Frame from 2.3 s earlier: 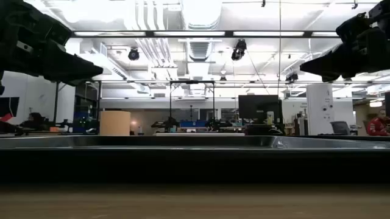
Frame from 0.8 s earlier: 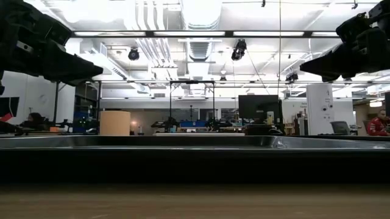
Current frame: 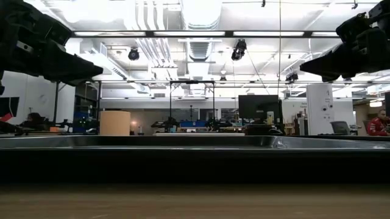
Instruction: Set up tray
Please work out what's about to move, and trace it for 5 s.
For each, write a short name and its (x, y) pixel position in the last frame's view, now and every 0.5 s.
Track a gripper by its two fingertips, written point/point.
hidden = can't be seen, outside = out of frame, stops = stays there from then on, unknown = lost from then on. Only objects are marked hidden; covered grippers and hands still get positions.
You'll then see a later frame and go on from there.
robot's left gripper: (98, 73)/(92, 71) (98, 73)/(92, 71) (98, 73)/(92, 71) (98, 73)/(92, 71) (98, 73)/(92, 71) (98, 73)/(92, 71) (98, 73)/(92, 71) (98, 73)/(92, 71) (99, 70)/(93, 67) (104, 62)/(100, 59) (109, 60)/(110, 57)

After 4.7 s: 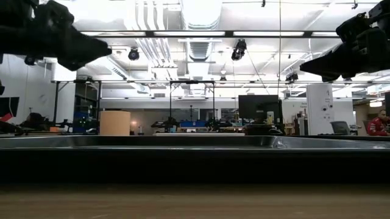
peach mug: (115, 126) (115, 126) (115, 126) (115, 126) (115, 126) (115, 126) (115, 126) (115, 126) (115, 126) (115, 122) (114, 116)
robot's left gripper: (110, 53)/(108, 50) (107, 61)/(109, 58) (101, 55)/(103, 53) (106, 68)/(109, 67) (107, 82)/(116, 84) (114, 96)/(122, 99) (122, 104)/(130, 106) (115, 110)/(122, 113) (113, 115)/(117, 116) (115, 115)/(115, 115) (117, 112)/(117, 112)

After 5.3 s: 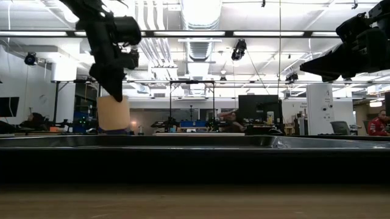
peach mug: (113, 113) (110, 105) (100, 105) (96, 113) (91, 122) stops
robot's left gripper: (118, 99)/(118, 99) (114, 88)/(114, 88) (103, 87)/(103, 87) (92, 101)/(92, 101) (97, 105)/(97, 105) (90, 107)/(90, 107) (90, 107)/(90, 107) (90, 108)/(88, 107) (91, 108)/(88, 107) (111, 84)/(109, 80) (152, 74)/(145, 75)

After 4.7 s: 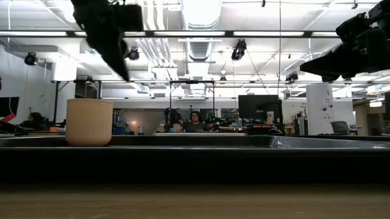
white plate: (199, 137) (199, 137) (199, 137) (199, 137) (199, 137) (200, 137) (201, 137) (202, 137) (212, 137) (201, 130) (194, 127)
robot's left gripper: (130, 76)/(126, 72) (153, 88)/(147, 93) (160, 108)/(156, 114) (167, 120)/(162, 127) (169, 122)/(165, 129) (170, 123)/(167, 130) (167, 128)/(163, 135) (169, 135)/(165, 142) (180, 140)/(177, 146) (181, 137)/(181, 137) (183, 124)/(183, 124)

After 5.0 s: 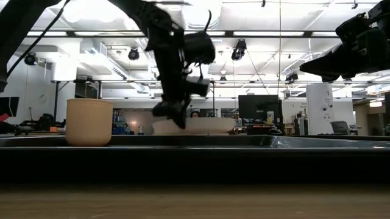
white plate: (194, 127) (205, 111) (197, 112) (188, 111) (173, 111) (148, 112) (111, 115) (73, 125) (68, 120) (73, 119) (76, 142)
robot's left gripper: (183, 124)/(183, 124) (194, 107)/(194, 107) (184, 109)/(184, 109) (169, 104)/(169, 104) (149, 104)/(149, 104) (128, 101)/(128, 101) (99, 101)/(99, 101) (54, 127)/(54, 127) (66, 113)/(66, 113) (74, 111)/(73, 110) (69, 113)/(63, 109)

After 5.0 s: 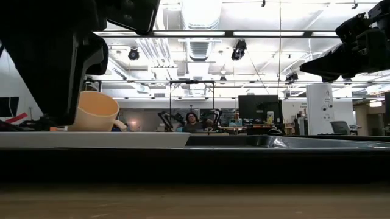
robot's left gripper: (69, 113)/(63, 109) (87, 95)/(77, 82) (69, 97)/(57, 98) (96, 76)/(87, 79) (88, 95)/(81, 98) (83, 108)/(75, 113) (84, 112)/(80, 114) (84, 112)/(84, 112) (100, 102)/(100, 102) (91, 106)/(91, 106) (93, 107)/(93, 107)

